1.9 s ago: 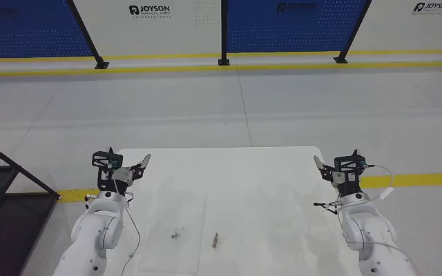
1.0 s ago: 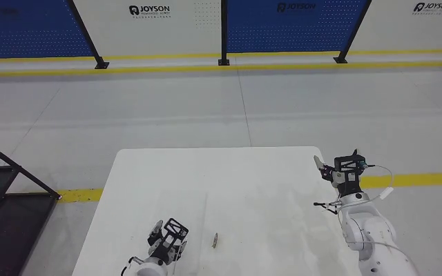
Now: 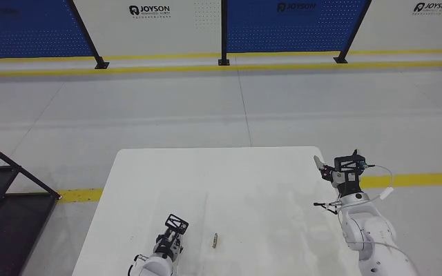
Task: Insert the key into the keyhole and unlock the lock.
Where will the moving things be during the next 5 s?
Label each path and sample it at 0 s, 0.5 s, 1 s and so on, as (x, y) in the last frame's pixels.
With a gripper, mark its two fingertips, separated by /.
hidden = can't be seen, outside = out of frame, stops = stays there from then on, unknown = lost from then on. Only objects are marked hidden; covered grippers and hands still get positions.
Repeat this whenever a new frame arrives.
brass padlock: (215, 240) (215, 240) (215, 240) (215, 240) (215, 240) (215, 240) (215, 240) (215, 240) (215, 240) (219, 226) (226, 216)
robot's left gripper: (170, 230)/(182, 236) (176, 234)/(177, 234) (176, 224)/(176, 224) (173, 217)/(174, 217) (171, 216)/(171, 217) (171, 216)/(171, 217) (171, 216)/(171, 217) (171, 216)/(171, 217) (171, 216)/(171, 217) (171, 216)/(171, 217) (180, 217)/(181, 217)
robot's right gripper: (312, 157)/(357, 152) (312, 157)/(357, 152) (312, 157)/(357, 152) (294, 177)/(336, 164) (241, 249)/(269, 217) (214, 260)/(243, 226) (208, 258)/(234, 225) (207, 247)/(220, 230) (210, 240)/(215, 234) (213, 226)/(214, 225) (224, 212)/(225, 212)

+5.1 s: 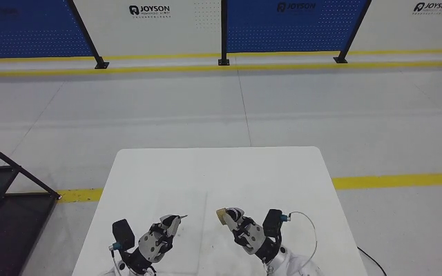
small silver key: (181, 217) (185, 214) (190, 210) (195, 212) (198, 210) (198, 209) (200, 209) stops
brass padlock: (227, 215) (223, 210) (220, 205) (218, 204) stops
robot's left gripper: (180, 216)/(181, 217) (183, 213)/(184, 213) (184, 207)/(184, 207) (191, 210)/(191, 210) (194, 209)/(194, 209) (194, 207)/(194, 207) (196, 207)/(196, 207) (199, 207)/(199, 207) (200, 202)/(196, 217) (199, 205)/(197, 211) (199, 209)/(199, 209)
robot's right gripper: (224, 213)/(225, 212) (226, 204)/(226, 203) (219, 201)/(219, 200) (215, 201)/(215, 200) stops

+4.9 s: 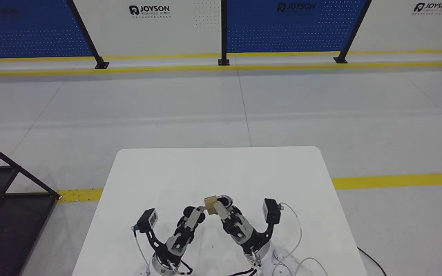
small silver key: (204, 208) (203, 209) (205, 211) (206, 213) (205, 214) (205, 214) (206, 214) (206, 214) (204, 213) (191, 222) (174, 237)
brass padlock: (217, 204) (213, 204) (215, 204) (214, 205) (214, 205) (214, 206) (214, 206) (215, 205) (212, 204) (198, 216) (182, 233)
robot's left gripper: (199, 207)/(199, 210) (199, 209)/(199, 209) (204, 211)/(204, 211) (204, 213)/(204, 213) (203, 214)/(203, 215) (203, 216)/(203, 217) (205, 216)/(205, 217) (206, 217)/(206, 217) (189, 207)/(208, 224) (118, 206)/(145, 233) (101, 208)/(129, 232)
robot's right gripper: (214, 200)/(214, 200) (210, 202)/(210, 201) (210, 203)/(210, 202) (210, 203)/(210, 202) (210, 203)/(210, 203) (210, 203)/(210, 203) (210, 203)/(210, 203) (210, 204)/(210, 203) (213, 200)/(213, 200) (186, 220)/(187, 219) (172, 239)/(179, 233)

